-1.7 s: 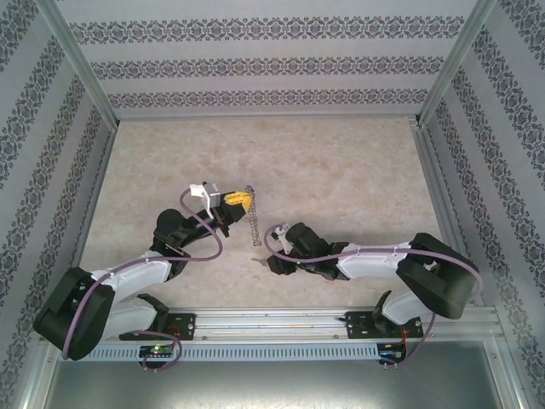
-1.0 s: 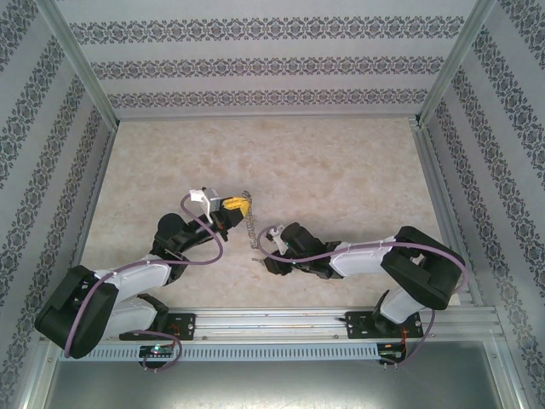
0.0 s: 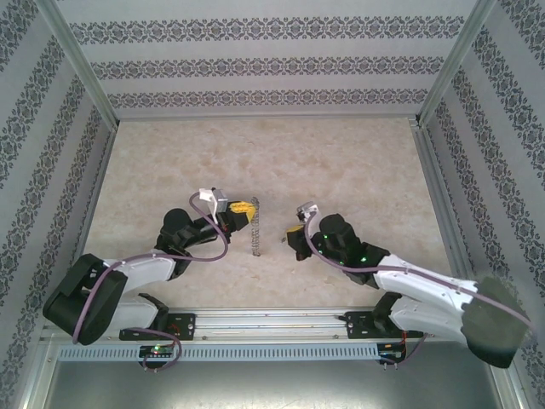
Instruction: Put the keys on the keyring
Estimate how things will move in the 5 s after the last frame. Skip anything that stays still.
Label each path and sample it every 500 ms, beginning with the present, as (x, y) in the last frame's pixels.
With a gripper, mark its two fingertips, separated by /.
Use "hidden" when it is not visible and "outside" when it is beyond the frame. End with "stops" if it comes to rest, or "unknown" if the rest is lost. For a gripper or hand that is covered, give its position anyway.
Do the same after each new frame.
large metal keyring with small rings: (255, 227) (263, 228) (268, 230) (271, 230) stops
small silver key: (284, 239) (287, 230) (284, 224) (279, 220) stops
robot's left gripper: (254, 208)/(254, 208) (263, 212)/(263, 212) (268, 212)/(268, 212) (272, 211)/(272, 211) stops
robot's right gripper: (286, 233)/(287, 233) (293, 221)/(293, 220) (286, 216)/(286, 216) (278, 213)/(279, 212) stops

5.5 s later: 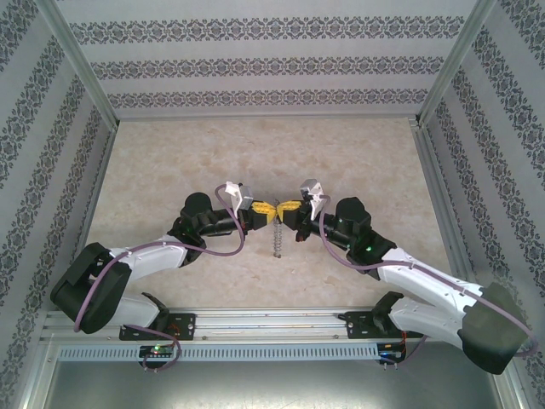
large metal keyring with small rings: (278, 228) (276, 228) (277, 226) (272, 224) (278, 225) (280, 222) (281, 220) (278, 219) (279, 219) (278, 217) (278, 210)
small silver key: (278, 216) (279, 215) (281, 216) (282, 215) (281, 214) (283, 211) (284, 210) (284, 210) (284, 208) stops
robot's left gripper: (275, 211)/(275, 212) (275, 210)/(275, 210) (275, 209)/(275, 209) (275, 206)/(275, 206) (277, 207)/(277, 207) (279, 203)/(279, 203) (279, 201)/(279, 202) (280, 200)/(280, 200) (280, 199)/(280, 199) (280, 197)/(280, 198) (270, 178)/(274, 190)
robot's right gripper: (278, 208)/(278, 208) (280, 205)/(280, 205) (282, 208)/(282, 208) (284, 211)/(290, 205) (294, 209)/(300, 204) (285, 208)/(291, 202) (282, 205)/(284, 203) (288, 202)/(292, 196) (282, 199)/(284, 196) (283, 197)/(283, 196) (283, 192)/(283, 191)

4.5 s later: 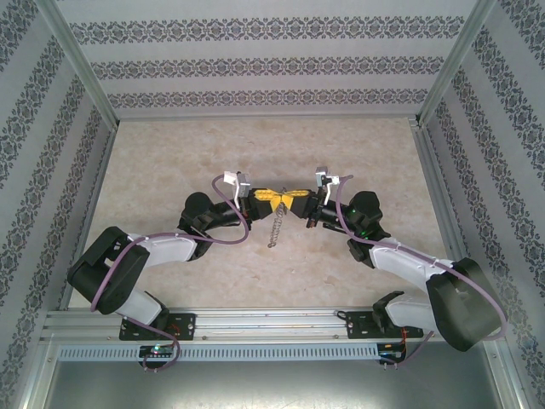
robot's left gripper: (280, 197)/(280, 198) (270, 179)/(274, 190) (274, 194)/(276, 201) (273, 196)/(274, 201) (275, 196)/(276, 201) (272, 193)/(274, 198) (274, 193)/(276, 198) (277, 194)/(278, 197) (279, 199)/(279, 199) (280, 197)/(280, 197) (281, 193)/(281, 193)
robot's right gripper: (283, 197)/(283, 196) (283, 192)/(283, 192) (279, 194)/(280, 194) (280, 197)/(281, 197) (280, 197)/(280, 197) (281, 195)/(281, 195) (281, 195)/(281, 194) (280, 195)/(281, 194) (288, 185)/(294, 180) (294, 194)/(300, 189) (288, 203)/(294, 197)

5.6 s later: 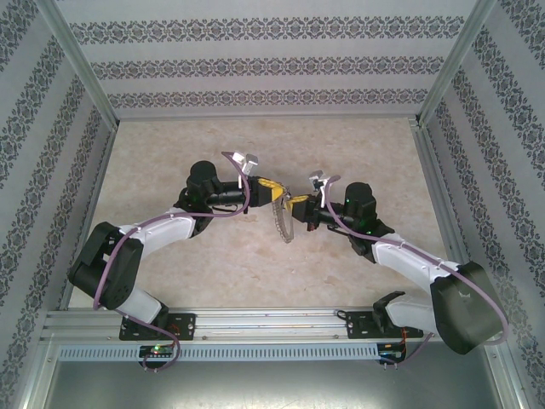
large metal keyring with small rings: (283, 214) (270, 213) (280, 213) (270, 199) (282, 208) (280, 208) (285, 209) (283, 208) (281, 209) (279, 209) (278, 206)
small silver key: (289, 203) (284, 201) (284, 201) (272, 200) (285, 199) (287, 201) (284, 199) (283, 199) stops
robot's left gripper: (282, 190)/(282, 190) (282, 188)/(282, 188) (281, 187)/(281, 187) (279, 184)/(280, 184) (281, 186)/(281, 186) (281, 186)/(281, 186) (281, 186)/(281, 186) (280, 184)/(281, 184) (271, 171)/(275, 179) (268, 176)/(271, 182) (271, 179)/(274, 184)
robot's right gripper: (286, 204)/(286, 203) (280, 206)/(280, 205) (282, 205)/(282, 205) (271, 204)/(271, 204) (279, 206)/(284, 201) (292, 191)/(297, 187) (287, 187)/(289, 185) (285, 185)/(285, 185) (289, 177)/(289, 177) (281, 176)/(281, 176) (280, 180)/(280, 180)

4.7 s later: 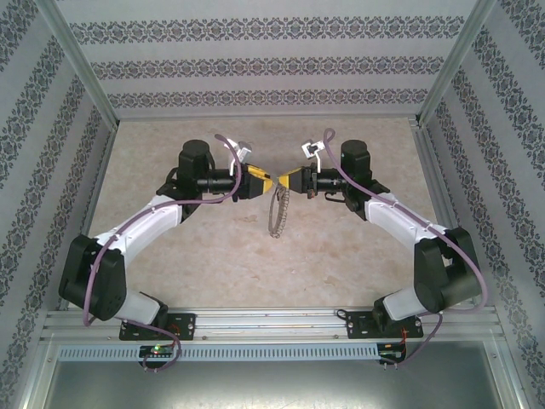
robot's right gripper: (280, 179)/(280, 179) (279, 180)/(280, 180) (277, 182)/(278, 182) (277, 180)/(277, 180) (277, 180)/(277, 180) (276, 182)/(276, 181) (276, 182)/(277, 180) (295, 182)/(301, 177) (282, 204)/(290, 198) (273, 197)/(278, 194) (271, 200)/(272, 200)

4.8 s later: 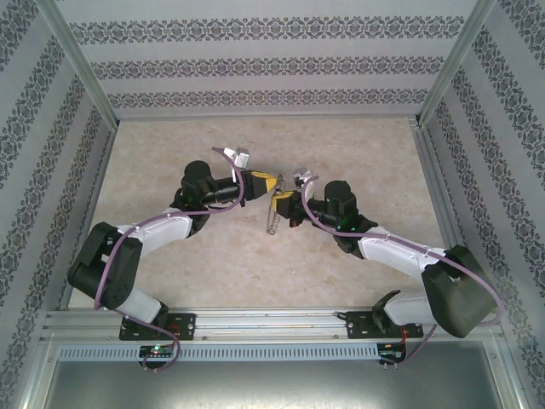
robot's left gripper: (275, 180)/(275, 180) (275, 180)/(275, 180) (275, 180)/(275, 180) (275, 180)/(275, 180) (275, 180)/(275, 180) (275, 179)/(275, 179) (275, 179)/(275, 179) (274, 178)/(274, 178) (269, 178)/(274, 185) (247, 161)/(268, 176) (231, 161)/(256, 175)
robot's right gripper: (272, 199)/(273, 199) (268, 205)/(275, 199) (290, 199)/(298, 194) (285, 180)/(289, 179) (277, 182)/(280, 181) (280, 180)/(283, 179) (277, 183)/(279, 182) (276, 182)/(277, 182) (283, 182)/(283, 182) (283, 179)/(284, 179) (282, 174)/(282, 174)

